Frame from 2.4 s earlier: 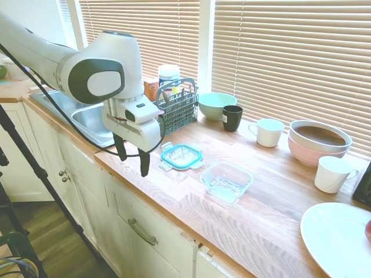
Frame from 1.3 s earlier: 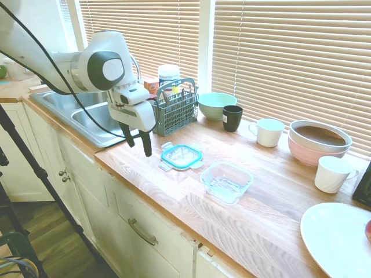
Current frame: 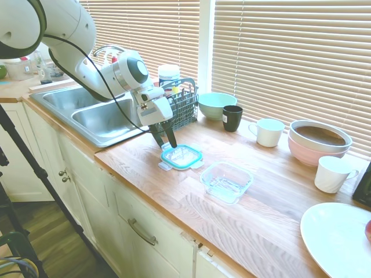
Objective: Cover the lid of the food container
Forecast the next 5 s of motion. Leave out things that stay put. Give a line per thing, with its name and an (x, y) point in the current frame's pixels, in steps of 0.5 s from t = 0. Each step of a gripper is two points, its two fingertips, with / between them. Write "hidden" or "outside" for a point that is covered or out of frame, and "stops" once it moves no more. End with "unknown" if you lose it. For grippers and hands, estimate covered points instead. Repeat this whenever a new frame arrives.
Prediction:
clear lid with teal rim: (181, 157) (185, 159) (189, 161) (192, 162) (192, 163) (193, 163) (193, 163) (194, 163) (196, 164) (199, 165) (201, 164)
gripper: (174, 142)/(165, 143) (176, 144)/(167, 145) (180, 145)/(171, 149) (184, 145)/(176, 150) (182, 146)/(175, 152) (183, 147)/(175, 153) (185, 146)/(176, 153) (186, 147)/(176, 153) (186, 149)/(178, 155) (187, 154)/(182, 156) (185, 155)/(185, 156)

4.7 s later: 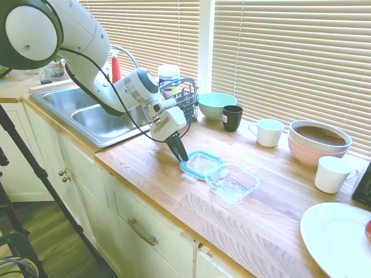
clear lid with teal rim: (201, 165) (198, 160) (191, 151) (190, 148) (189, 144) (189, 142) (194, 145) (204, 148) (212, 147) (217, 147) (220, 147)
gripper: (186, 155)/(184, 157) (183, 151)/(183, 151) (177, 135)/(177, 135) (179, 129)/(179, 129) (186, 118)/(186, 118) (189, 118)/(189, 118) (195, 124)/(195, 124) (204, 125)/(204, 125) (212, 124)/(212, 124) (219, 124)/(219, 124) (221, 122)/(221, 122)

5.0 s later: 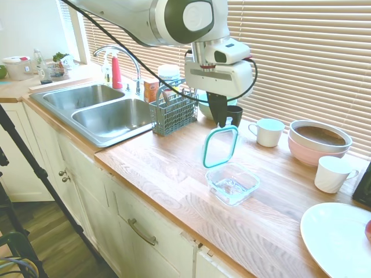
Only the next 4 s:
clear lid with teal rim: (220, 147) (224, 152) (228, 159) (230, 172) (230, 177) (229, 176) (227, 172) (225, 169) (224, 167)
clear glass food container: (232, 184) (232, 184) (231, 182) (231, 183) (231, 184) (230, 181) (228, 177) (226, 174) (224, 171)
gripper: (221, 122)/(221, 122) (229, 133)/(229, 133) (235, 149)/(235, 149) (243, 174)/(243, 174) (250, 187)/(250, 187) (251, 184)/(250, 184) (247, 184)/(240, 177) (249, 186)/(235, 173) (255, 183)/(233, 164)

